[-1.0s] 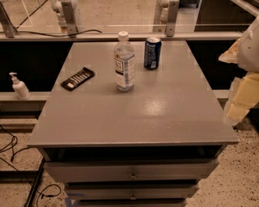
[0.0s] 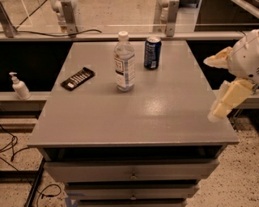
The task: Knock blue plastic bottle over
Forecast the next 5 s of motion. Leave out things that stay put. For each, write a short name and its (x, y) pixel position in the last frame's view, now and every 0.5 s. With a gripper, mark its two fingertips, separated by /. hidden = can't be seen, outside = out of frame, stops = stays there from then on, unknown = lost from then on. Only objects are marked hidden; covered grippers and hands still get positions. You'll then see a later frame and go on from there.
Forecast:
clear plastic water bottle: (125, 63) (125, 63) (125, 63) (125, 63) (125, 63) (122, 64) (123, 63) (130, 62) (138, 69) (143, 81) (152, 89)
robot gripper: (210, 119)/(204, 61) (186, 106)/(180, 53) (165, 95)/(160, 45) (145, 88)/(144, 40) (127, 89)/(129, 44) (116, 77)/(120, 52) (115, 70)/(119, 53) (122, 70)/(124, 56) (132, 80)/(130, 65) (140, 94)/(137, 77) (151, 103)/(146, 85)

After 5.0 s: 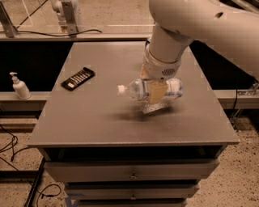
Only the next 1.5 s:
clear plastic water bottle: (152, 89) (158, 90) (163, 92) (162, 92)
robot gripper: (151, 103)/(146, 85) (159, 105)/(151, 87) (165, 108)/(153, 87) (177, 111)/(153, 72)

